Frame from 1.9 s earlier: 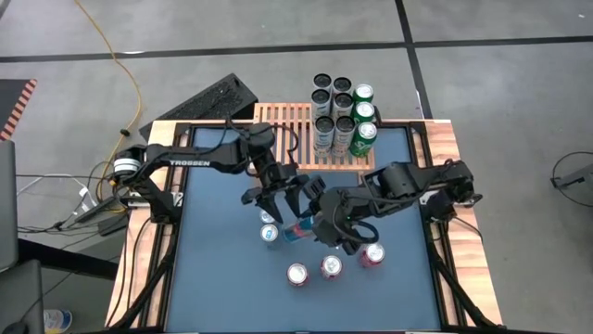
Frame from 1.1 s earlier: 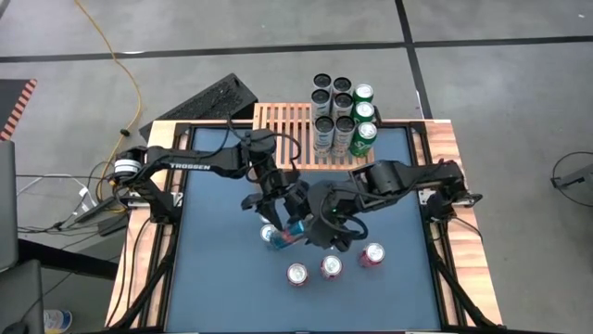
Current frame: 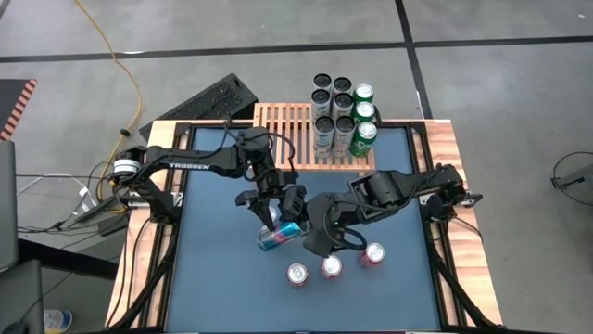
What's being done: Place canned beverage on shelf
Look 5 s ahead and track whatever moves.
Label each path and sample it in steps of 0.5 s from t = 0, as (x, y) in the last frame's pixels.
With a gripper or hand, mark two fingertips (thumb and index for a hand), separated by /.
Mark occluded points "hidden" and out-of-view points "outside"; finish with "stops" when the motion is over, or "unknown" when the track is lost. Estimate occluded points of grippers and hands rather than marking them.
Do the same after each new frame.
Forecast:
slim blue beverage can: (279, 236) (279, 225) (283, 222) (284, 222) (284, 223) (283, 223) (289, 190) (262, 177) (236, 163) (225, 158) (225, 157)
robot's left gripper: (286, 231)/(270, 232) (294, 229)/(274, 231) (301, 226)/(283, 229) (300, 227)/(280, 230) (302, 226)/(284, 230) (299, 227)/(285, 230) (302, 192)/(288, 197) (292, 119)/(287, 131) (253, 117)/(251, 131) (230, 130)/(236, 145) (232, 138)/(236, 151)
robot's right gripper: (292, 219)/(282, 211) (293, 209)/(283, 200) (296, 205)/(286, 197) (297, 205)/(287, 197) (297, 207)/(288, 199) (296, 208)/(283, 194) (312, 193)/(310, 171) (347, 178)/(362, 153) (347, 178)/(363, 153) (345, 165)/(361, 141) (346, 168)/(359, 142)

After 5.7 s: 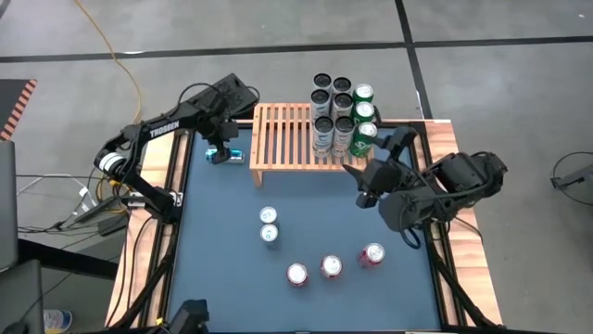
slim blue beverage can: (225, 157) (225, 158) (224, 161) (224, 146) (227, 109) (239, 80) (279, 89) (296, 103) (296, 101) (298, 100) (300, 98)
robot's left gripper: (231, 143)/(232, 158) (233, 151)/(234, 165) (232, 159)/(234, 168) (232, 149)/(236, 158) (222, 102)/(231, 111) (243, 67)/(249, 77) (283, 77)/(287, 87) (298, 90)/(302, 100) (298, 88)/(303, 98) (299, 88)/(303, 98) (304, 89)/(306, 98)
robot's right gripper: (349, 160)/(362, 134) (350, 157)/(362, 131) (350, 160)/(361, 134) (351, 160)/(363, 134) (352, 160)/(364, 134) (357, 162)/(372, 135) (357, 162)/(372, 136) (360, 159)/(374, 133) (361, 155)/(376, 129) stops

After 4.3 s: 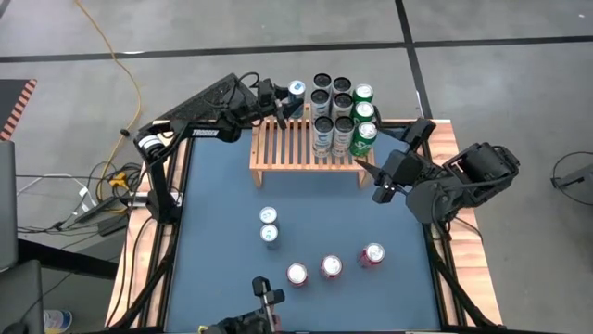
human hand: outside outside outside outside (262, 328)/(261, 289) (259, 327)/(256, 289) (254, 324)/(247, 288) (248, 322)/(238, 287) (252, 321)/(227, 283) (257, 327)/(239, 293) (250, 330)/(233, 299)
robot's left gripper: (299, 89)/(303, 99) (306, 88)/(309, 98) (305, 90)/(308, 100) (306, 95)/(306, 106) (303, 92)/(304, 105) (302, 91)/(303, 102) (302, 92)/(303, 104) (287, 93)/(291, 106) (277, 81)/(285, 90) (290, 93)/(291, 93) (298, 110)/(298, 110)

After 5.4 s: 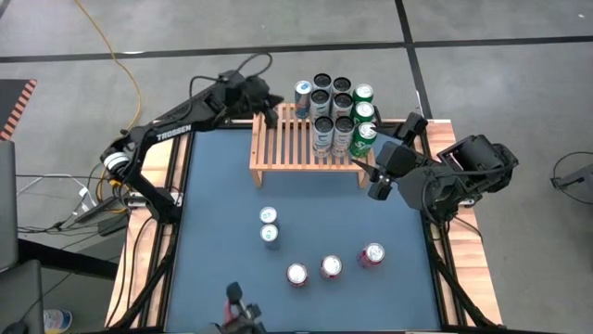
human hand: (245, 332)/(229, 303) (258, 325)/(240, 284) (260, 326)/(245, 285) (259, 330)/(246, 299) (266, 332)/(258, 319) (273, 332)/(264, 324) (266, 332)/(255, 318) (250, 331)/(238, 312) (234, 330)/(220, 306) (238, 329)/(220, 298) (253, 328)/(230, 290)
robot's left gripper: (285, 98)/(285, 98) (295, 83)/(295, 83) (298, 90)/(298, 90) (288, 106)/(288, 106) (307, 115)/(307, 115) (307, 113)/(307, 113) (308, 109)/(308, 109) (307, 109)/(307, 109) (282, 82)/(283, 85) (290, 70)/(296, 85) (287, 62)/(295, 79)

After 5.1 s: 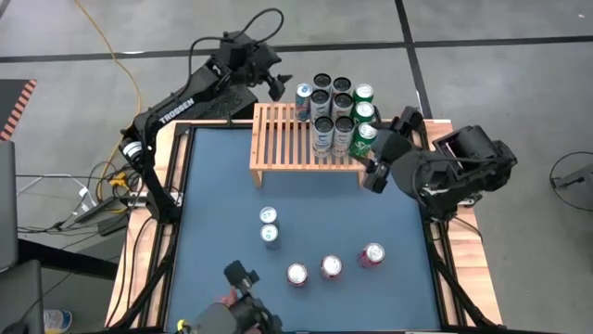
human hand: (257, 328)/(233, 289) (248, 328)/(239, 287) (247, 329)/(249, 285) (255, 326)/(258, 279) (259, 324)/(266, 277) (261, 323)/(270, 277) (264, 320)/(271, 276) (260, 316)/(267, 273) (259, 322)/(265, 276) (259, 325)/(261, 280) (262, 328)/(262, 284)
robot's left gripper: (282, 60)/(292, 75) (286, 70)/(289, 84) (294, 81)/(292, 99) (297, 78)/(294, 98) (301, 79)/(298, 97) (305, 82)/(301, 100) (305, 84)/(302, 98) (302, 84)/(300, 95) (299, 90)/(298, 100) stops

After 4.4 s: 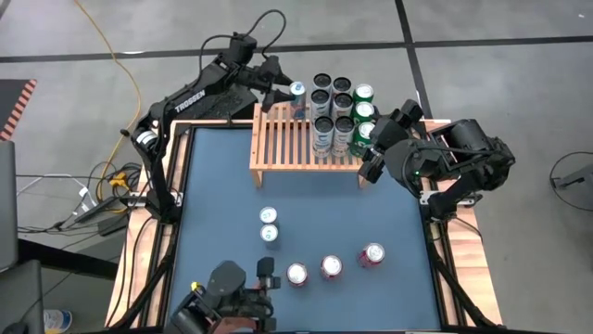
human hand: (258, 325)/(260, 279) (262, 328)/(262, 283) (263, 329)/(260, 286) (263, 331)/(258, 288) (263, 332)/(257, 290) (261, 332)/(257, 292) (262, 332)/(257, 292) (262, 332)/(257, 292) (257, 332)/(253, 288) (256, 327)/(248, 285) (259, 329)/(253, 286)

